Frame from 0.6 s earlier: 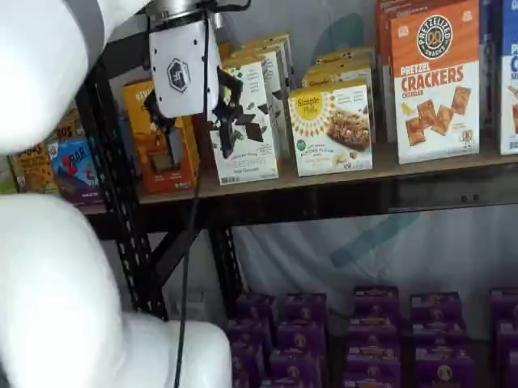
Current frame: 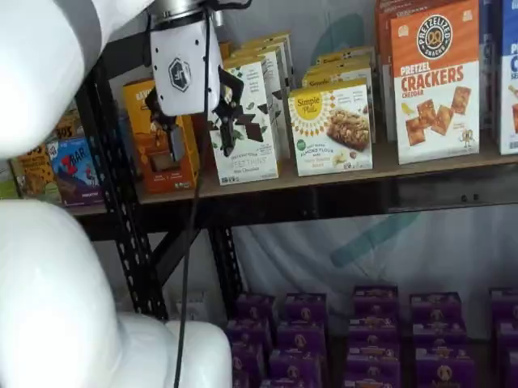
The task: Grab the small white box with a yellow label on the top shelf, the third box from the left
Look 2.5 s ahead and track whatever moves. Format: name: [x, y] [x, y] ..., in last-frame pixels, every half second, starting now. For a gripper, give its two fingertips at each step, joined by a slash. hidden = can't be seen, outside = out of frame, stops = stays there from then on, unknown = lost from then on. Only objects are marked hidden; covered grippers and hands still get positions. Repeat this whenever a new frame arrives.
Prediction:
gripper: [180, 157]/[226, 153] [205, 145]/[250, 138] [229, 139]/[275, 131] [246, 133]/[291, 125] [251, 130]/[296, 122] [252, 131]/[297, 123]

